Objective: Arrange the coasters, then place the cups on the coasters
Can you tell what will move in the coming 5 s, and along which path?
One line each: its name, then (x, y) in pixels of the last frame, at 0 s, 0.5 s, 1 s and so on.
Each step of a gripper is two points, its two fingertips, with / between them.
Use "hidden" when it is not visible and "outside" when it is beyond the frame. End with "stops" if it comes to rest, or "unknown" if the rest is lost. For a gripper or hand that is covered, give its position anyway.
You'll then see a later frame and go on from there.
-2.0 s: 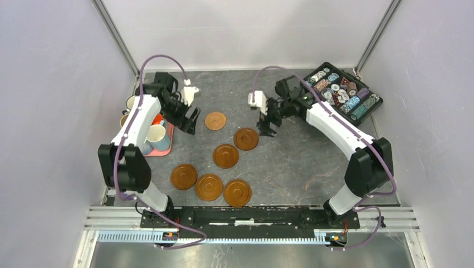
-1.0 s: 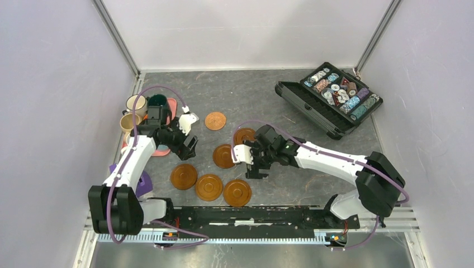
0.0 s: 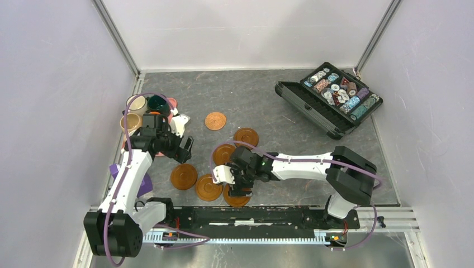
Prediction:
brown wooden coaster: (237, 194) (243, 192) (267, 183) (290, 170) (291, 169) (293, 161) stops
brown wooden coaster: (246, 138) (246, 138) (246, 138) (246, 138) (246, 138) (246, 138) (248, 141) (268, 139) stops
robot's left gripper: (174, 146)/(190, 156) (173, 146)/(189, 157) (187, 150)/(198, 165) (203, 155)/(209, 171) (212, 145)/(219, 159) (232, 127)/(240, 136) (244, 131)/(248, 137) (263, 129)/(267, 134) (260, 126)/(268, 134) (226, 122)/(237, 134) (216, 140)/(224, 154)
robot's right gripper: (238, 195)/(234, 176) (245, 192)/(242, 178) (271, 181)/(270, 169) (292, 168)/(294, 157) (292, 163)/(294, 153) (291, 155)/(294, 146) (287, 153)/(291, 142) (286, 151)/(290, 138) (287, 158)/(292, 143) (282, 156)/(287, 143) (273, 145)/(279, 133)

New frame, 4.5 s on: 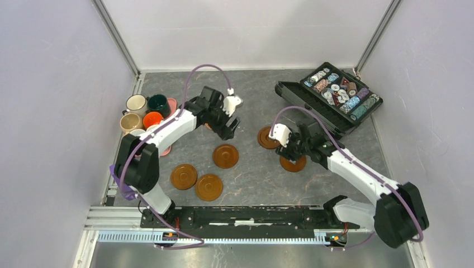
brown wooden coaster: (225, 156) (227, 153) (230, 145) (241, 123) (245, 118) stops
light orange woven coaster: (216, 121) (216, 121) hidden (216, 121) (216, 121) (216, 121) (217, 124) (218, 129) (223, 138) (243, 166) (251, 172)
robot's left gripper: (223, 125)/(234, 137) (216, 140)/(224, 153) (225, 134)/(229, 141) (236, 114)/(241, 119) (239, 107)/(244, 113) (235, 103)/(246, 112) (207, 100)/(220, 106) (208, 115)/(217, 119) (214, 134)/(219, 139) (236, 159)/(238, 166) (246, 163)/(249, 173)
robot's right gripper: (281, 155)/(286, 142) (273, 144)/(279, 132) (275, 143)/(281, 131) (276, 143)/(282, 133) (278, 145)/(283, 134) (278, 146)/(284, 135) (277, 149)/(283, 136) (278, 153)/(284, 139) (280, 145)/(288, 131) (282, 131)/(295, 116) (285, 124)/(301, 110)

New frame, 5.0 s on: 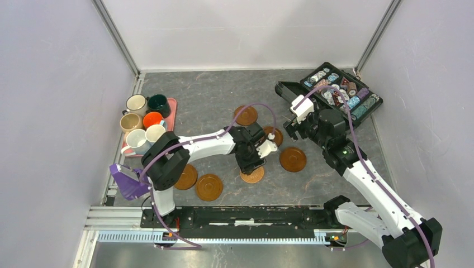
brown wooden coaster: (209, 187) (209, 187) (210, 185) (214, 178) (230, 150) (232, 147) stops
brown wooden coaster: (184, 177) (184, 177) (184, 177) (184, 177) (184, 177) (184, 177) (184, 177) (184, 177) (184, 175) (188, 161) (193, 141)
robot's left gripper: (245, 162)/(249, 173) (206, 155)/(212, 170) (204, 169)/(207, 184) (211, 165)/(213, 173) (225, 138)/(229, 145) (226, 135)/(231, 142) (223, 131)/(231, 142) (182, 145)/(191, 159) (178, 165)/(184, 179) (184, 144)/(190, 152) (198, 115)/(205, 120)
robot's right gripper: (285, 124)/(301, 110) (280, 129)/(295, 113) (279, 132)/(294, 115) (281, 132)/(296, 115) (284, 133)/(299, 116) (285, 134)/(300, 117) (284, 135)/(299, 118) (280, 138)/(294, 120) stops

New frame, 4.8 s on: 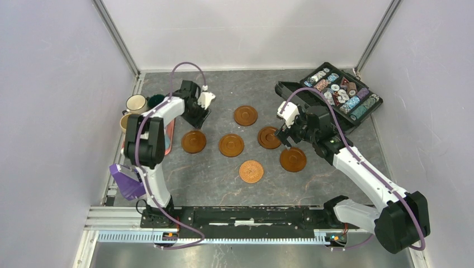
brown wooden coaster: (193, 141) (193, 141) (193, 141) (197, 134) (202, 127) (204, 121) stops
robot's left gripper: (194, 122)/(201, 128) (195, 119)/(206, 126) (182, 125)/(191, 135) (189, 133)/(196, 142) (196, 121)/(203, 127) (197, 112)/(204, 117) (194, 106)/(208, 113) (155, 95)/(174, 98) (137, 115)/(156, 113) (114, 140)/(133, 144) (115, 147)/(126, 153)

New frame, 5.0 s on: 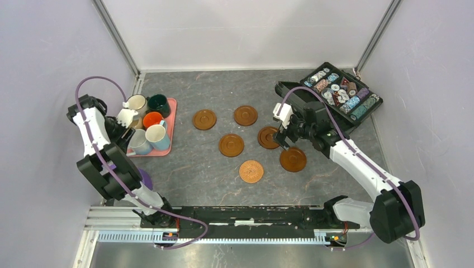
pale grey-white mug: (138, 142) (139, 142) (139, 142) (138, 142) (157, 139) (196, 133) (234, 128) (268, 137) (296, 152) stops
robot's left gripper: (115, 148)/(125, 154) (120, 147)/(128, 155) (127, 150)/(132, 155) (127, 154)/(128, 156) (120, 144)/(122, 146) (139, 110)/(142, 111) (214, 118)/(216, 120) (258, 145)/(259, 148) (278, 157)/(279, 160) (281, 157)/(283, 159) (282, 161)/(284, 164)
robot's right gripper: (273, 140)/(282, 120) (272, 137)/(281, 118) (273, 135)/(283, 116) (274, 136)/(284, 117) (273, 134)/(283, 116) (269, 120)/(281, 102) (288, 74)/(311, 65) (307, 62)/(334, 59) (316, 59)/(343, 60) (315, 66)/(342, 67) (316, 69)/(342, 70)

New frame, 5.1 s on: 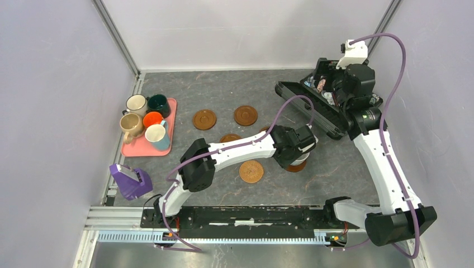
robot's left gripper: (281, 162)/(283, 164) (281, 163)/(283, 165) (283, 163)/(285, 166) (281, 165)/(283, 167) (279, 162)/(287, 170) (264, 148)/(280, 162) (204, 102)/(223, 106) (130, 113)/(151, 112) (107, 136)/(122, 137) (115, 135)/(127, 137) (124, 140)/(132, 142)
robot's right gripper: (316, 70)/(342, 70) (316, 71)/(342, 71) (314, 72)/(340, 72) (314, 73)/(340, 73) (314, 74)/(340, 73) (312, 74)/(338, 73) (305, 77)/(330, 74) (294, 82)/(316, 76) (290, 84)/(311, 78) (291, 81)/(312, 75) (293, 80)/(314, 74)

